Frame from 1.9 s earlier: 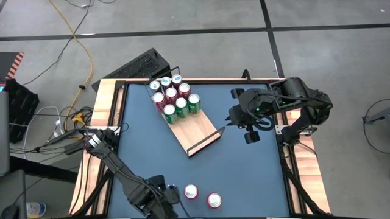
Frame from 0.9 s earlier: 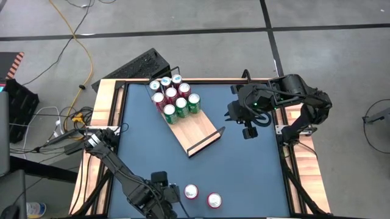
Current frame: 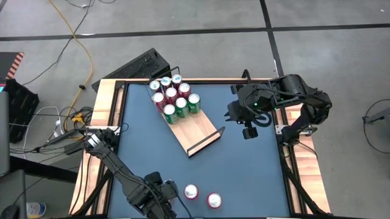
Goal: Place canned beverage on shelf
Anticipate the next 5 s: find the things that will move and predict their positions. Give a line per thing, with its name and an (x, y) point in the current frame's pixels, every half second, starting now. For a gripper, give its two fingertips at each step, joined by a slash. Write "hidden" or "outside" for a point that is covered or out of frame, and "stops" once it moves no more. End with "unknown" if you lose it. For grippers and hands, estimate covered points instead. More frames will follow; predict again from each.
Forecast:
red soda can: hidden hidden hidden hidden hidden hidden (177, 175) (178, 155) hidden hidden hidden
robot's left gripper: (163, 190)/(168, 208) (161, 187)/(173, 199) (156, 191)/(170, 200) (160, 195)/(174, 203) (159, 196)/(172, 204) (160, 189)/(167, 199) (168, 173)/(166, 186) (176, 148)/(169, 159) (180, 119)/(170, 127) (193, 111)/(184, 119) (199, 117)/(189, 123)
robot's right gripper: (226, 120)/(225, 117) (226, 121)/(225, 118) (226, 121)/(225, 118) (226, 122)/(225, 119) (225, 125)/(225, 122) (225, 125)/(225, 122) (229, 123)/(228, 120) (238, 118)/(237, 115) (235, 118)/(234, 115) (234, 118)/(234, 115) (239, 113)/(239, 109)

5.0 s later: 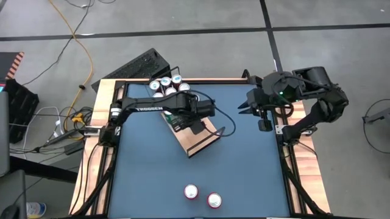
red soda can: hidden hidden (196, 121) (197, 125) (197, 129) (197, 130) (197, 130) (197, 130) (197, 130) (197, 130) (197, 127)
robot's left gripper: (199, 117)/(189, 123) (199, 122)/(188, 127) (200, 124)/(188, 123) (204, 125)/(192, 126) (203, 125)/(190, 128) (206, 117)/(192, 122) (185, 89)/(180, 104) (165, 105)/(169, 124) (158, 108)/(162, 127) stops
robot's right gripper: (239, 113)/(239, 109) (243, 112)/(242, 109) (244, 112)/(243, 109) (244, 112)/(244, 109) (245, 116)/(244, 113) (244, 116)/(243, 113) (228, 108)/(227, 105) (195, 121)/(192, 113) (198, 132)/(190, 119) (198, 135)/(191, 124) (198, 131)/(192, 120)

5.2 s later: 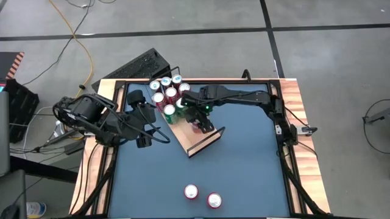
red soda can: (197, 125) (200, 120) (201, 119) (202, 118) stops
robot's left gripper: (158, 109)/(161, 127) (158, 109)/(161, 127) (158, 109)/(161, 127) (158, 108)/(161, 127) (158, 108)/(161, 127) (159, 110)/(161, 128) (177, 135)/(172, 152) (193, 156)/(190, 175) (203, 172)/(207, 189) (188, 178)/(198, 192) (184, 184)/(198, 191)
robot's right gripper: (199, 127)/(195, 116) (201, 121)/(199, 110) (201, 120)/(199, 109) (202, 120)/(199, 108) (206, 121)/(203, 108) (212, 111)/(211, 97) (228, 106)/(230, 91) (248, 144)/(243, 127) (265, 167)/(256, 148) (270, 173)/(260, 154) (269, 173)/(259, 154)

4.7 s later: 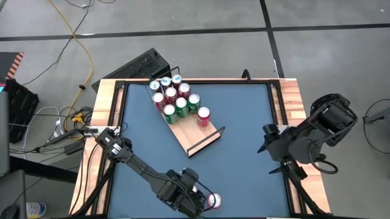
red soda can: (191, 192) (191, 192) (191, 192) hidden hidden hidden hidden (182, 130) (185, 126) (187, 123) (188, 123)
robot's left gripper: (185, 182)/(198, 192) (184, 185)/(199, 189) (186, 190)/(200, 193) (186, 189)/(197, 195) (184, 181)/(188, 194) (185, 179)/(188, 192) (185, 168)/(186, 182) (179, 127)/(179, 140) (182, 115)/(181, 127) (186, 115)/(185, 126) (188, 116)/(188, 126)
robot's right gripper: (270, 173)/(260, 154) (269, 173)/(259, 154) (270, 173)/(259, 154) (270, 173)/(259, 154) (269, 172)/(259, 154) (268, 171)/(258, 152) (267, 171)/(258, 152) (260, 163)/(253, 144) (254, 155)/(250, 136) stops

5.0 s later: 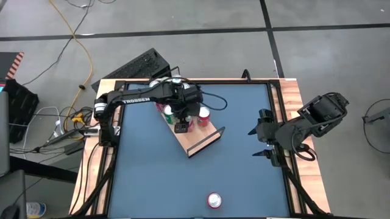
robot's left gripper: (188, 116)/(188, 126) (190, 117)/(190, 128) (190, 117)/(189, 127) (189, 118)/(189, 128) (191, 116)/(191, 128) (191, 114)/(192, 126) (188, 112)/(190, 125) (190, 108)/(192, 121) (195, 126)/(195, 143) (203, 153)/(205, 173) (220, 173)/(223, 191)
robot's right gripper: (254, 155)/(250, 136) (254, 155)/(250, 136) (254, 155)/(250, 136) (254, 155)/(250, 136) (254, 155)/(250, 136) (254, 155)/(250, 136) (254, 155)/(250, 136) (254, 155)/(250, 136) (254, 155)/(250, 137) (261, 168)/(254, 149) (270, 178)/(260, 158)

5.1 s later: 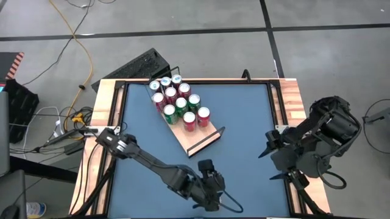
red soda can: hidden hidden hidden hidden (213, 201) (203, 195) (184, 172) (161, 143) (153, 138) (167, 138) (175, 138)
robot's left gripper: (220, 174)/(223, 192) (221, 185)/(225, 203) (220, 190)/(225, 208) (215, 193)/(221, 209) (213, 195)/(219, 208) (208, 192)/(211, 207) (190, 161)/(190, 178) (164, 132)/(161, 149) (158, 132)/(153, 147) (172, 130)/(169, 143) (180, 130)/(178, 142)
robot's right gripper: (271, 178)/(261, 159) (269, 176)/(259, 156) (268, 176)/(259, 156) (266, 173)/(258, 153) (265, 172)/(257, 153) (265, 172)/(257, 153) (260, 167)/(254, 147) (239, 145)/(239, 126) (231, 129)/(235, 112) (230, 123)/(233, 105) (231, 124)/(233, 106)

